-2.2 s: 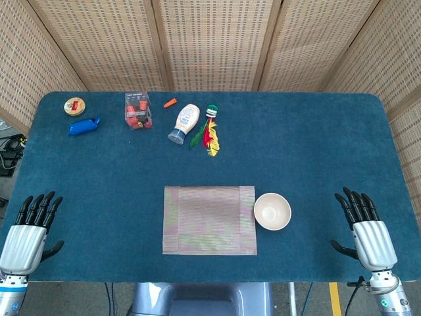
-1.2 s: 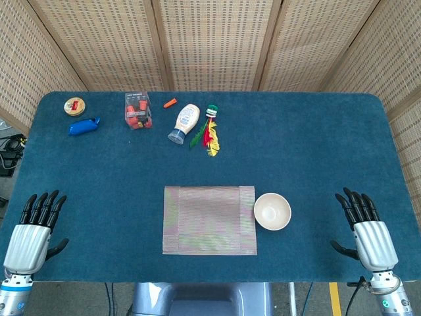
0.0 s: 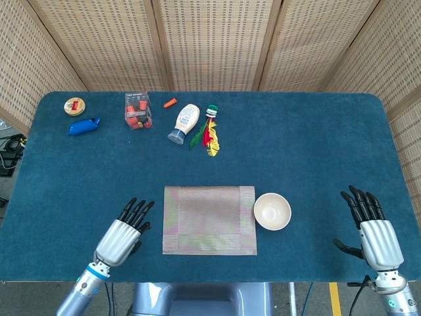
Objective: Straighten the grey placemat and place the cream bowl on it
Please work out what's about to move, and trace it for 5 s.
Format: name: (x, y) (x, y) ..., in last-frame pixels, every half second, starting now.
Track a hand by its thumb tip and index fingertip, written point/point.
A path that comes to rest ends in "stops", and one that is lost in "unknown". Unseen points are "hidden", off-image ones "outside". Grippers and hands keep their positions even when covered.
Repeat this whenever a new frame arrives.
grey placemat: (209, 221) (209, 221) (209, 220) (211, 219) (212, 219) (212, 219) (211, 218) (208, 216) (203, 210) (198, 205) (196, 202)
left robot hand: (140, 243)/(149, 224) (157, 240)/(164, 231) (166, 242)/(173, 236) (169, 243)/(175, 237) (171, 242)/(177, 236) (170, 242)/(176, 235) (167, 234)/(173, 227) (159, 199)/(163, 188) (147, 158)/(149, 145) (139, 145)/(141, 131) (137, 138)/(138, 123)

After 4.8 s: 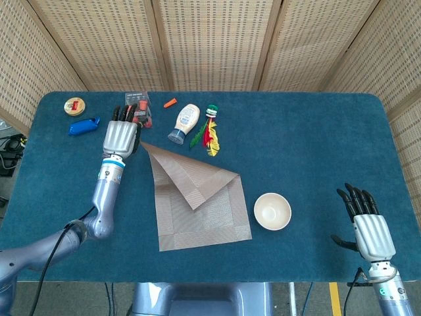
grey placemat: (197, 203) (196, 201) (196, 201) (195, 193) (195, 181) stops
left robot hand: (138, 140)/(139, 125) (135, 135)/(135, 120) (132, 130)/(124, 110) (133, 128)/(124, 108) (138, 141)/(139, 105) (105, 167)/(104, 128) (74, 212)/(69, 174) (67, 226)/(62, 189) (69, 225)/(63, 188) stops
right robot hand: (332, 236)/(337, 190) (329, 236)/(333, 191) (328, 236)/(330, 192) (327, 236)/(329, 192) (327, 237)/(329, 192) (320, 242)/(320, 197) (312, 247)/(309, 204) (294, 248)/(287, 217) (278, 241)/(272, 215) (274, 235)/(270, 216) (275, 232)/(275, 221)

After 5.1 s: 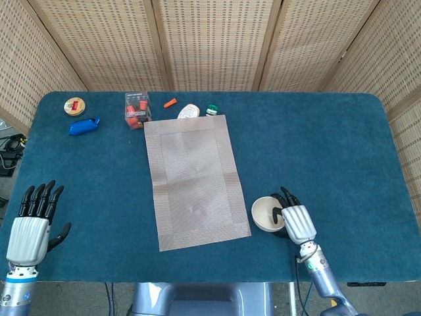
cream bowl: (270, 214) (271, 201) (278, 170) (290, 147) (294, 146) (299, 147) (306, 150) (308, 153) stops
left robot hand: (70, 223)/(62, 186) (70, 223)/(63, 187) (66, 221)/(59, 185) (66, 221)/(59, 184) (66, 221)/(59, 184) (65, 219)/(58, 183) (65, 219)/(57, 183) (65, 222)/(58, 185) (62, 224)/(52, 187) stops
right robot hand: (276, 232)/(276, 223) (276, 220)/(278, 211) (282, 189)/(285, 181) (294, 164)/(296, 158) (298, 162)/(300, 155) (305, 162)/(306, 152) (310, 166)/(310, 147) (296, 175)/(295, 150) (265, 207)/(259, 177) (247, 224)/(238, 191) (252, 233)/(241, 199)

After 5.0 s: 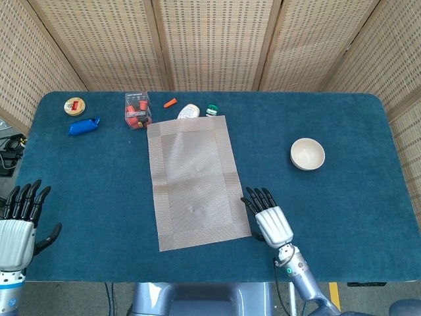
grey placemat: (196, 183) (196, 183) (196, 183) (196, 182) (195, 181) (195, 180) (194, 180) (194, 180) (194, 181) (199, 186) (210, 199)
right robot hand: (252, 233)/(241, 199) (251, 242)/(240, 207) (246, 243)/(235, 208) (243, 239)/(233, 207) (239, 233)/(231, 206) (237, 232)/(229, 208) (236, 229)/(230, 213) (236, 227)/(234, 220) (237, 229)/(235, 222) (247, 234)/(245, 226) (268, 240)/(266, 232)

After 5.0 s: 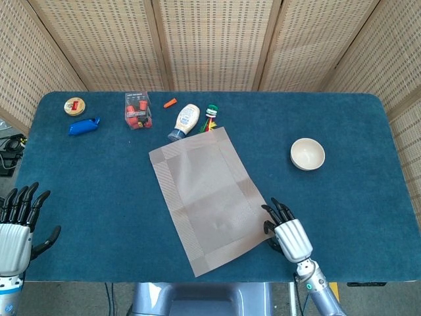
grey placemat: (210, 199) (222, 200) (231, 196) (239, 191) (245, 190) stops
left robot hand: (60, 226)/(49, 192) (59, 226)/(48, 191) (60, 226)/(50, 191) (60, 225)/(51, 190) (64, 226)/(57, 191) (72, 224)/(64, 184) (97, 208)/(101, 169) (135, 192)/(147, 158) (163, 189)/(177, 164) (175, 192)/(189, 169) (179, 190)/(191, 172)
right robot hand: (268, 240)/(266, 232) (289, 226)/(287, 220) (300, 207)/(299, 200) (307, 190)/(306, 182) (320, 190)/(315, 158) (330, 203)/(338, 165) (337, 210)/(349, 170) (337, 210)/(350, 169) (336, 210)/(351, 168) (339, 209)/(354, 167) (338, 208)/(355, 167)

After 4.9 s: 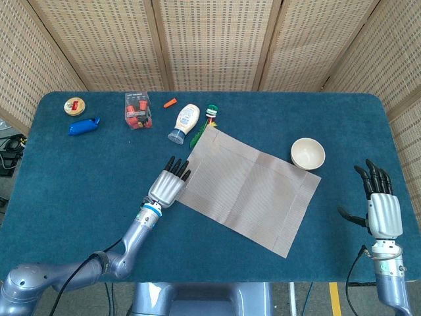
grey placemat: (245, 190) (245, 190) (245, 190) (241, 192) (228, 199) (221, 209) (219, 213) stops
left robot hand: (177, 191)/(190, 171) (185, 185)/(196, 174) (186, 186)/(192, 178) (180, 190)/(187, 182) (168, 212)/(175, 204) (165, 238)/(172, 231) (164, 248)/(172, 240) (160, 250)/(171, 239) (136, 245)/(151, 220) (105, 234)/(112, 200) (91, 226)/(93, 190)
right robot hand: (339, 208)/(355, 167) (336, 209)/(353, 167) (335, 209)/(352, 168) (334, 211)/(350, 169) (329, 215)/(343, 172) (329, 217)/(342, 175) (328, 218)/(341, 175) (327, 220)/(339, 177) (323, 220)/(333, 177) (313, 207)/(318, 168) (303, 190)/(303, 155)

